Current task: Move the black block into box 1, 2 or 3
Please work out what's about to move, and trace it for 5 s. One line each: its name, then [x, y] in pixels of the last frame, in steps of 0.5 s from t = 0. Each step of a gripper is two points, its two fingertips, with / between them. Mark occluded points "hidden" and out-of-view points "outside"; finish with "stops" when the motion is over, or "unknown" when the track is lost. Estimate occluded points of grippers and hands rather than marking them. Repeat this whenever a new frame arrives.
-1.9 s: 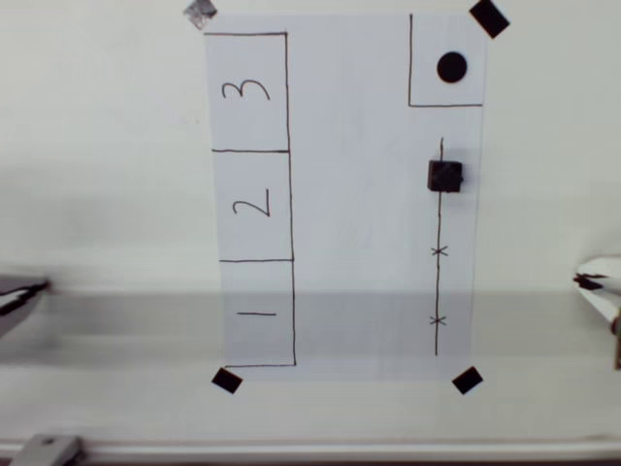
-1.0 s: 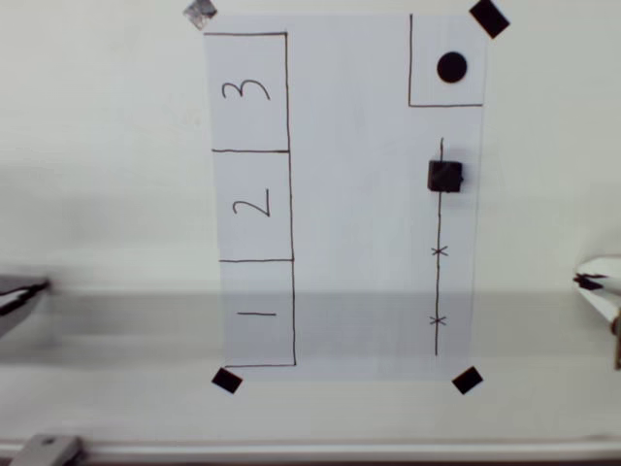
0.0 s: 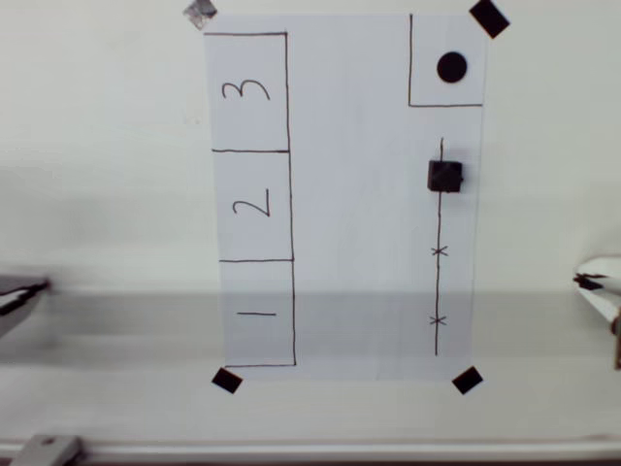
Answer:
gripper: [580, 283]/[580, 283] [580, 283]/[580, 283] [580, 284]/[580, 284] [579, 280]/[579, 280] [582, 280]/[582, 279] [563, 281]/[572, 238] [514, 257]/[528, 205] [469, 225]/[484, 170] [452, 208]/[462, 153] [445, 206]/[451, 149] [436, 211]/[440, 156]

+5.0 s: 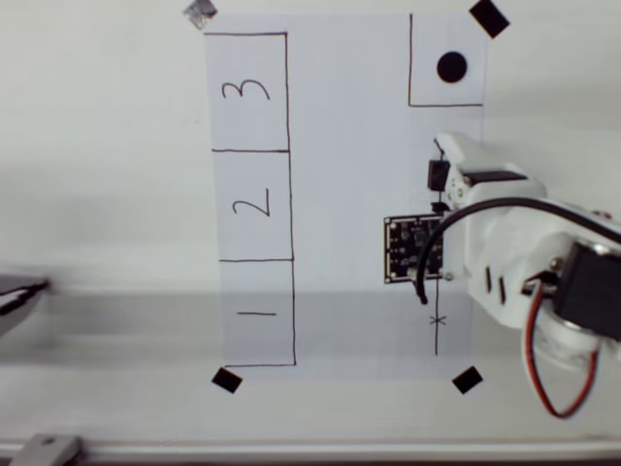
black block: [445, 176] [445, 176] [445, 176] [445, 176] [445, 176] [445, 176] [440, 191] [405, 239] [355, 276] [302, 294] [288, 302]
gripper: [436, 211]/[440, 156] [444, 214]/[446, 161] [440, 211]/[442, 158] [436, 210]/[437, 157] [440, 205]/[442, 152] [440, 205]/[441, 177] [439, 204]/[440, 186] [402, 247]/[405, 228] [353, 316]/[354, 295] [300, 311]/[302, 292] [267, 332]/[268, 313]

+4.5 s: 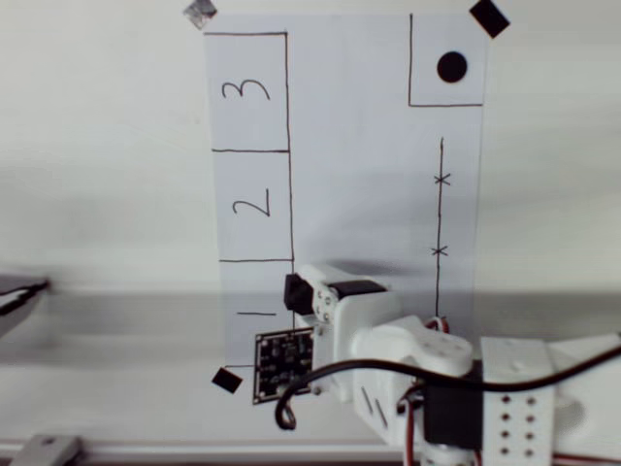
black block: [302, 294] [288, 302] [274, 309] [263, 314] [261, 307] [259, 300] stops
gripper: [300, 311]/[302, 292] [267, 332]/[268, 313] [258, 333]/[259, 314] [268, 328]/[268, 311] [265, 325]/[265, 306] [265, 325]/[265, 288] [265, 325]/[265, 281] [270, 327]/[270, 280] [273, 334]/[272, 285] [273, 360]/[272, 305] [355, 385]/[354, 324]

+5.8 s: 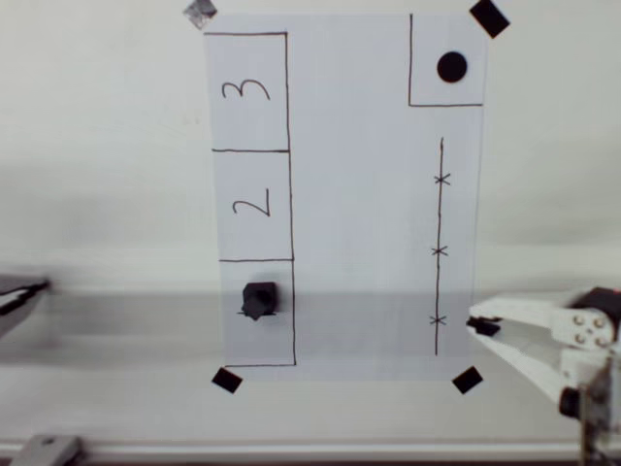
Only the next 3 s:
gripper: [473, 324]/[473, 324] [503, 299]/[503, 299] [517, 291]/[517, 291] [547, 277]/[547, 277] [581, 270]/[581, 270] stops

